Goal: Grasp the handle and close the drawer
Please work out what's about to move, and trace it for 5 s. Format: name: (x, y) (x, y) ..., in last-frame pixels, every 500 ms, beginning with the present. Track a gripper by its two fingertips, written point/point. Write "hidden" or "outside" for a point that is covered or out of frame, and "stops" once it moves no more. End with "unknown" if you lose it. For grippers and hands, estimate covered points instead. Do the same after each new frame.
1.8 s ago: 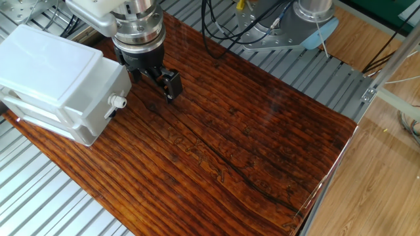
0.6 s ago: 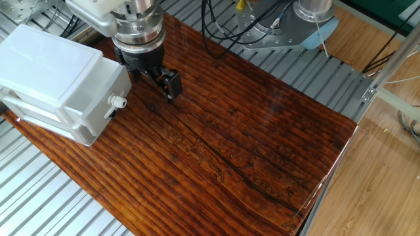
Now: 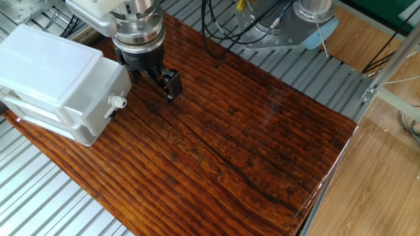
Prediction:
gripper: (169, 98)/(139, 79) (169, 98)/(139, 79) (148, 94)/(148, 94) (140, 95)/(139, 95) (139, 94)/(134, 92) (130, 87)/(120, 87) (131, 80)/(112, 86) (127, 74)/(109, 87) (128, 76)/(114, 92) (128, 80)/(115, 97) (126, 84)/(111, 99)

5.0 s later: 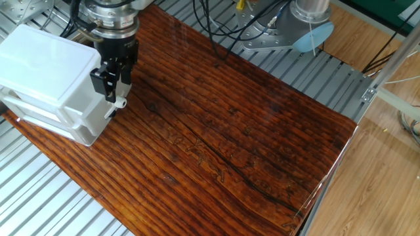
gripper: (126, 84)/(111, 99) (126, 87)/(110, 103) (126, 91)/(110, 107) (125, 95)/(110, 110) (125, 99)/(110, 112) (124, 101)/(112, 113) (123, 102)/(112, 112) stops

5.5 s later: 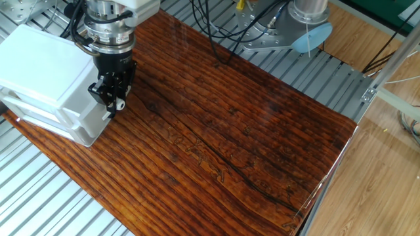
white plastic drawer with white knob: (73, 87) (72, 86) (71, 85) (71, 84) (70, 83) (69, 81) (66, 80) (62, 77) (58, 76) stops
gripper: (121, 103)/(112, 111) (121, 103)/(111, 111) (118, 101)/(109, 109) (120, 100)/(111, 107) (123, 96)/(111, 105) (121, 93)/(110, 103) (116, 90)/(105, 100) (110, 86)/(99, 96) (109, 83)/(95, 95) (112, 81)/(96, 97) (121, 81)/(102, 98)

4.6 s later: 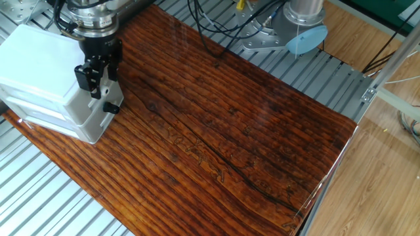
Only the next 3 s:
gripper: (113, 82)/(96, 97) (122, 81)/(103, 98) (133, 86)/(111, 102) (129, 92)/(115, 98) (108, 94)/(107, 94) (94, 90)/(93, 90) (99, 85)/(98, 85)

